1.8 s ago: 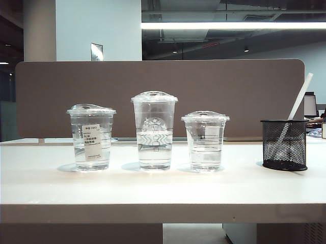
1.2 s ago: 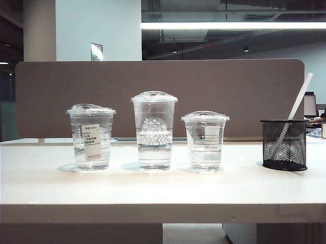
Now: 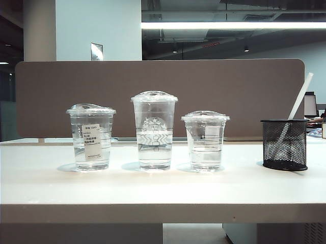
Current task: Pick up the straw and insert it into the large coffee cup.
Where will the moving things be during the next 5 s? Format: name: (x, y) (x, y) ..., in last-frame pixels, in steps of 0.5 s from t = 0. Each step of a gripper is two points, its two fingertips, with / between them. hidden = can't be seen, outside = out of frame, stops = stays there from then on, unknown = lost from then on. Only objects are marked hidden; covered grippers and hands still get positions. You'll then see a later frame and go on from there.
white straw: (291, 118) (291, 118) (291, 118) (291, 118) (291, 118) (291, 118) (292, 118) (288, 117) (277, 104) (263, 71) (223, 37)
black mesh pen holder: (284, 145) (284, 145) (284, 145) (284, 145) (284, 145) (284, 145) (285, 145) (279, 145) (272, 144) (269, 144) (269, 144)
robot's right gripper: outside outside (321, 49)/outside (311, 66)/outside (305, 92)/outside (288, 104)/(316, 108) (285, 96)/(299, 98) (290, 102)/(294, 102) (276, 84)/(280, 84) (268, 48)/(271, 49) outside

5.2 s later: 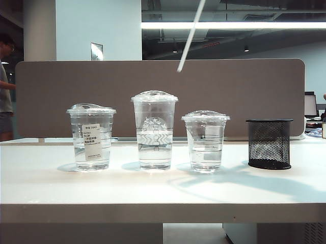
white straw: (195, 24) (168, 35) (165, 50) (162, 65) (156, 93) (151, 114) stops
robot's left gripper: outside outside outside outside outside outside outside (24, 34)/(24, 34) (9, 80)/(9, 80) (0, 126)/(0, 126) outside
robot's right gripper: outside outside (166, 9)/(168, 11) (161, 32)/(164, 34) (152, 62)/(160, 66) (153, 14)/(166, 24) outside outside (305, 49)/(306, 49) (311, 102)/(311, 102) (315, 119)/(315, 119)

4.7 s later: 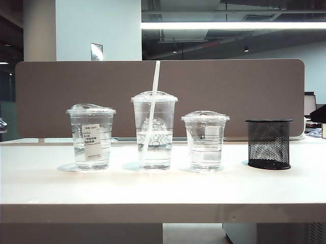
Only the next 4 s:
robot's left gripper: (1, 123)/(1, 123) outside outside stops
robot's right gripper: (315, 118)/(315, 118) (315, 119)/(315, 119) (315, 119)/(315, 119) (315, 119)/(315, 119) (317, 112)/(317, 112) outside outside outside unknown

